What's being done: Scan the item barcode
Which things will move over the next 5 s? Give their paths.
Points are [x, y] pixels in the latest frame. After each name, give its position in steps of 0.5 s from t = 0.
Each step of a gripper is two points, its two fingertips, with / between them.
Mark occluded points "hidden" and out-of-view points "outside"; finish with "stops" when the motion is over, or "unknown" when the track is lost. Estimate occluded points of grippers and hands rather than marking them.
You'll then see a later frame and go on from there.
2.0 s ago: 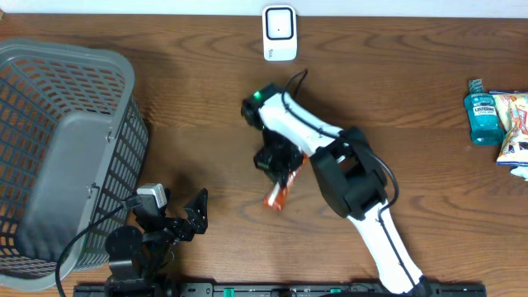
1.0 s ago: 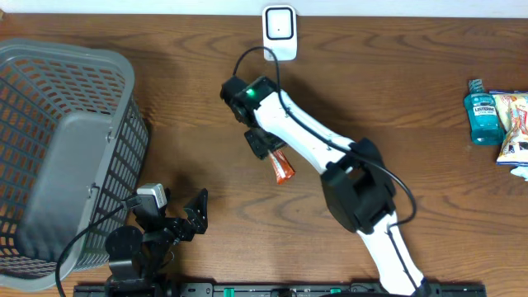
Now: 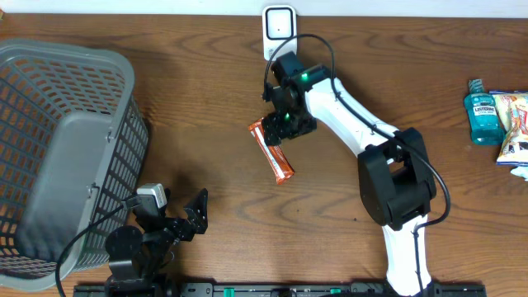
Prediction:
orange-red wrapped candy bar: [271, 151] [271, 151] [271, 151] [269, 150] [268, 149] [265, 152] [260, 156] [275, 148] [278, 135] [285, 162] [286, 187]
robot's right gripper: [267, 142]/[288, 134] [264, 145]/[279, 139] [266, 156]/[280, 150] [273, 153]/[273, 153] [261, 151]/[281, 141] [264, 147]/[277, 142] [261, 155]/[261, 155] [281, 124]/[281, 124] [275, 132]/[275, 132] [290, 163]/[290, 163] [298, 178]/[305, 179]

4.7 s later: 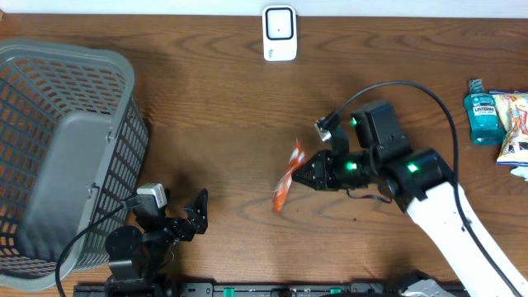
orange-red wrapped candy bar: [289, 176] [285, 192] [284, 198] [284, 198] [282, 196] [279, 192] [275, 188] [272, 180] [269, 170] stops
robot's right gripper: [293, 178]/[293, 178] [296, 180]/[317, 188] [275, 169]/[294, 182] [278, 171]/[289, 180] [282, 175]/[294, 185] [285, 195]/[294, 201] [282, 191]/[282, 191] [260, 148]/[270, 149] [275, 145]/[293, 152] [270, 157]/[286, 164] [276, 166]/[276, 166]

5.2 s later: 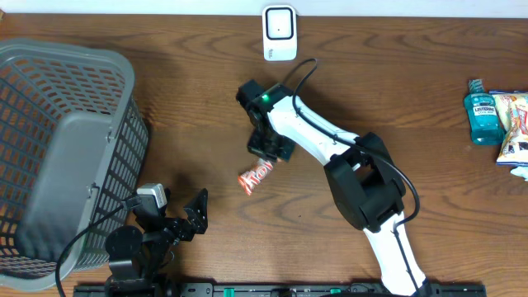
orange-red wrapped candy bar: [263, 168] [236, 155] [253, 161] [265, 163] [267, 161] [266, 162] [266, 162] [264, 160] [260, 156] [258, 158] [263, 156]
robot's right gripper: [267, 156]/[267, 156] [233, 143]/[233, 143] [246, 157]/[246, 157] [269, 152]/[272, 148] [274, 131]/[298, 119] [264, 131]/[300, 128] [242, 141]/[277, 138] [269, 157]/[283, 156] [255, 151]/[255, 151] [247, 157]/[247, 157] [254, 152]/[259, 147]

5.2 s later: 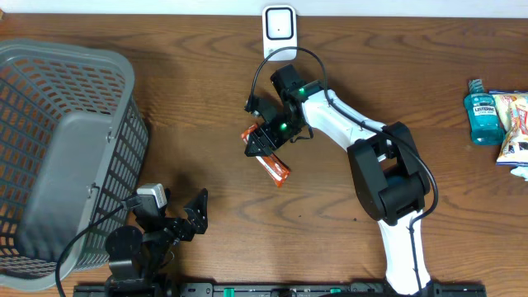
orange-red wrapped candy bar: [265, 155] [265, 157] [265, 157] [262, 161] [263, 155] [267, 151] [270, 149] [274, 146] [271, 145] [272, 153] [270, 155]
robot's right gripper: [248, 152]/[262, 141] [250, 155]/[265, 144] [254, 158]/[266, 146] [256, 161]/[262, 157] [262, 157]/[262, 157] [279, 142]/[279, 142] [280, 119]/[283, 119] [265, 132]/[295, 131] [263, 148]/[277, 144] [271, 147]/[271, 147] [266, 159]/[266, 159]

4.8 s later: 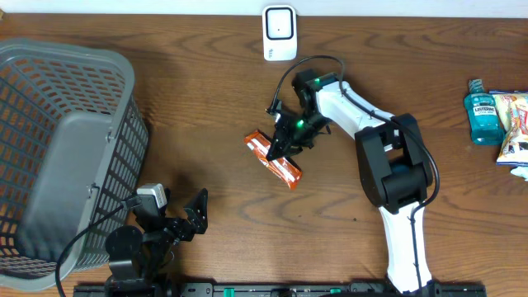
orange-red wrapped candy bar: [273, 159] [266, 148] [268, 110] [265, 147] [265, 147] [265, 147] [271, 137] [278, 126] [281, 145] [281, 184] [263, 146]
robot's right gripper: [269, 158]/[269, 158] [262, 147]/[262, 147] [266, 114]/[266, 114] [263, 145]/[275, 151] [250, 120]/[281, 127] [257, 151]/[281, 126] [270, 151]/[278, 141] [284, 144]/[284, 144] [282, 137]/[282, 137] [297, 187]/[297, 187] [273, 146]/[273, 146]

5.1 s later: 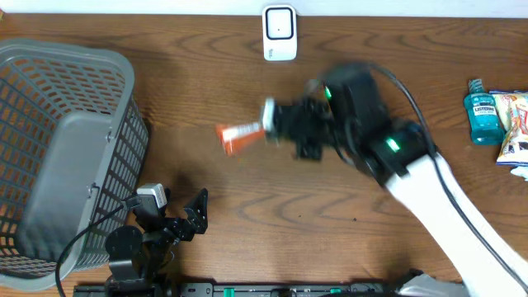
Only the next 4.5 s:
orange-red wrapped candy bar: [258, 130] [254, 62] [263, 28] [277, 33] [317, 47] [414, 84] [458, 127] [462, 135] stops
robot's right gripper: [268, 127]/[268, 127] [265, 57]/[265, 57] [263, 28]/[263, 28] [272, 37]/[272, 37] [295, 73]/[295, 73] [443, 94]/[443, 94] [476, 127]/[480, 129] [451, 125]/[494, 130] [476, 65]/outside outside

